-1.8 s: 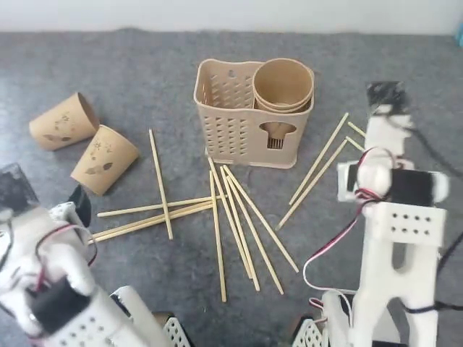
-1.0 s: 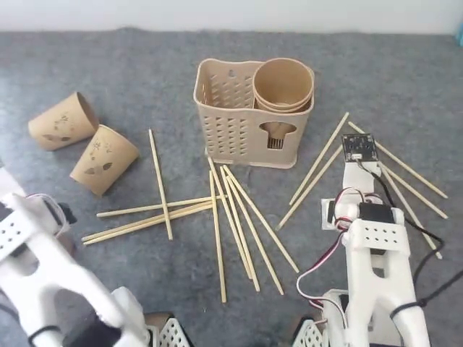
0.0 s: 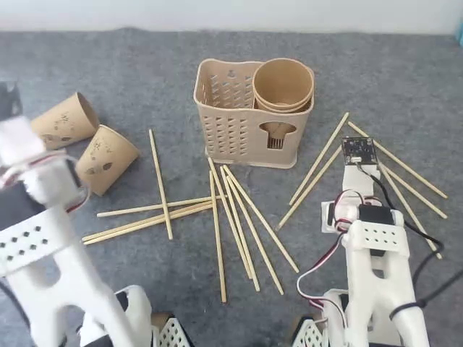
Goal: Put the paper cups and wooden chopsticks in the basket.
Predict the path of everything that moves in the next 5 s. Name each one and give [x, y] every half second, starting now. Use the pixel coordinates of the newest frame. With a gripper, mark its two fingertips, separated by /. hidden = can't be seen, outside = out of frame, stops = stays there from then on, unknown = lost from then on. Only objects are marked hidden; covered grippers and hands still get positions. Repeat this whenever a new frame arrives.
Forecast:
brown paper cup: hidden [133, 55] [193, 45] [253, 49] [268, 63] [275, 77] [282, 88] stops
brown paper cup: [105, 159] [105, 159] [105, 159] [105, 159] [105, 159] [105, 159] [105, 159] [105, 159] [105, 159] [94, 168] [80, 179]
left gripper: [45, 181]/[52, 178] [114, 101]/[121, 100] [196, 60]/[203, 62] [252, 64]/[259, 67] [264, 76]/[275, 80] [244, 79]/[286, 83] [134, 78]/[220, 68] [99, 109]/[130, 103] [109, 130]/[122, 130] [90, 146]/[103, 145] [65, 162]/[78, 160]
right gripper: [354, 202]/[363, 203] [357, 203]/[365, 204] [357, 203]/[366, 204] [369, 203]/[378, 205] [377, 203]/[386, 205] [377, 202]/[386, 205] [377, 202]/[386, 205] [374, 201]/[383, 203] stops

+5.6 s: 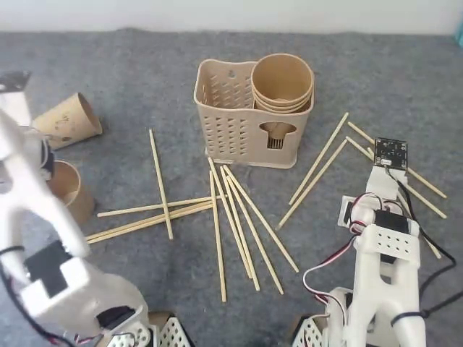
brown paper cup: [63, 192] [63, 192] [63, 192] [70, 178] [92, 130] [154, 49] [236, 37] [279, 61] [284, 76] [283, 80] [282, 83]
left gripper: [35, 181]/[48, 177] [35, 190]/[44, 187] [35, 200]/[41, 197] [47, 182]/[53, 179] [69, 139]/[75, 135] [132, 74]/[138, 69] [210, 59]/[216, 55] [250, 71]/[256, 69] [218, 88]/[225, 85] [155, 102]/[165, 96] [93, 116]/[106, 108]

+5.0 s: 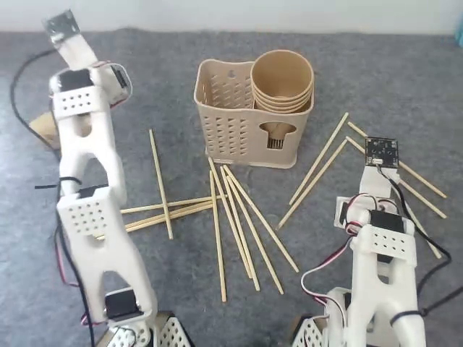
brown paper cup: [67, 122] [38, 132] [12, 139] [12, 142] [12, 144] [11, 142] [14, 140] [31, 143] [48, 147] [66, 153] [83, 164]
left gripper: [93, 116]/[106, 108] [56, 124]/[67, 119] [24, 132]/[34, 127] [6, 124]/[16, 118] [12, 147]/[24, 140] [8, 153]/[22, 145] [6, 155]/[20, 146] [20, 161]/[34, 153] [34, 167]/[47, 159] [43, 171]/[61, 161] [44, 172]/[76, 155]

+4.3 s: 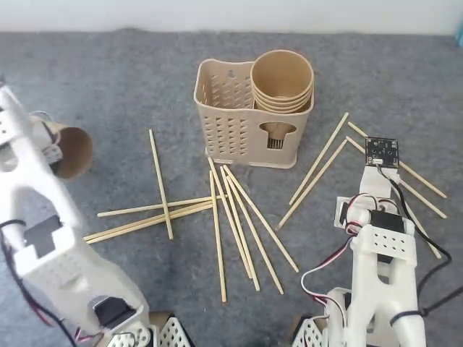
brown paper cup: [59, 149] [76, 159] [94, 170] [91, 176] [91, 176] [91, 176] [91, 176] [95, 176] [101, 177] [99, 177] [92, 175]
left gripper: [42, 171]/[56, 163] [43, 171]/[70, 158] [45, 172]/[85, 152] [39, 171]/[73, 154] [42, 171]/[59, 159] [74, 185]/[87, 180] [94, 199]/[104, 197] [93, 199]/[103, 198] [85, 187]/[96, 185] [89, 189]/[98, 185] [96, 195]/[101, 186]

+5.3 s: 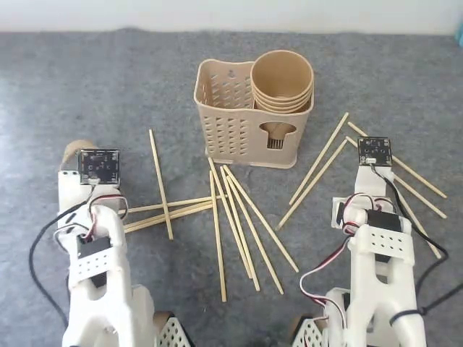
brown paper cup: [87, 173] [103, 179] [105, 180] [103, 178] [99, 171] [96, 166] [94, 167] [93, 168] [91, 168] [89, 168] [78, 158]
left gripper: [87, 189]/[91, 181] [74, 176]/[79, 168] [62, 179]/[69, 172] [82, 186]/[89, 179] [95, 190]/[99, 180] [106, 194]/[108, 181] [108, 198]/[111, 184] [110, 202]/[114, 187] [108, 202]/[110, 194] [98, 190]/[101, 173] [81, 165]/[79, 151]

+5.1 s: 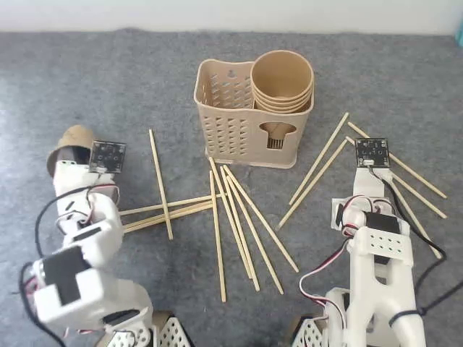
brown paper cup: [76, 155] [59, 136] [42, 117] [40, 116] [41, 118] [38, 118] [30, 93] hidden hidden hidden [266, 56]
left gripper: [77, 159]/[74, 147] [59, 139]/[60, 130] [41, 120]/[46, 113] [40, 115]/[47, 109] [42, 114]/[50, 109] [43, 118]/[49, 114] [36, 94]/[43, 90] [81, 61]/[88, 59] [143, 63]/[150, 62] [205, 66]/[212, 66] [267, 68]/[274, 70]

